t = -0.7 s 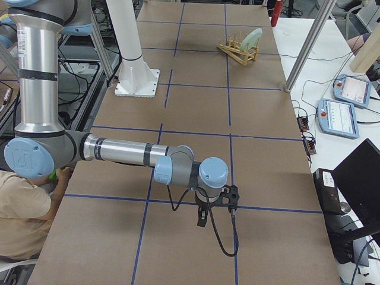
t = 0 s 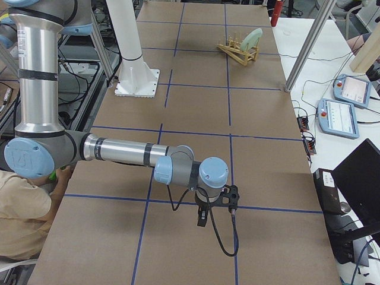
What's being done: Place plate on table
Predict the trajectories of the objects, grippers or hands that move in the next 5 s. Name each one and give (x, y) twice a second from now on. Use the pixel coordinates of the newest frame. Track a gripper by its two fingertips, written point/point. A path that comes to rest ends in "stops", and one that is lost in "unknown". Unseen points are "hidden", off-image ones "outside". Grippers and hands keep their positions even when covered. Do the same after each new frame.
pale green plate: (251, 40) (251, 40) (251, 40) (251, 40) (251, 40) (251, 40) (251, 39) (252, 36) (252, 32) (236, 40) (218, 48)
right gripper: outside outside outside (239, 16)/(246, 14) (244, 21)/(252, 18) (249, 25)/(258, 23) (254, 29)/(263, 26) (256, 26)/(261, 24) (257, 22)/(259, 21) (242, 36)/(243, 34) (226, 50)/(227, 48)

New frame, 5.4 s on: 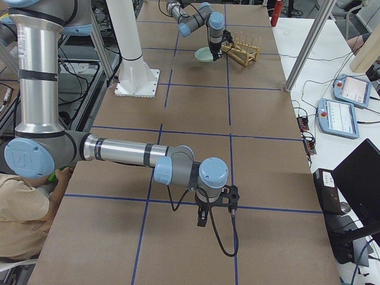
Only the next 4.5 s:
pale green plate: (205, 55) (202, 61) (200, 64) stops
right gripper: (214, 61)/(214, 58) (209, 69)/(209, 67) (219, 57)/(220, 54) (236, 35)/(238, 30) outside outside outside outside outside outside

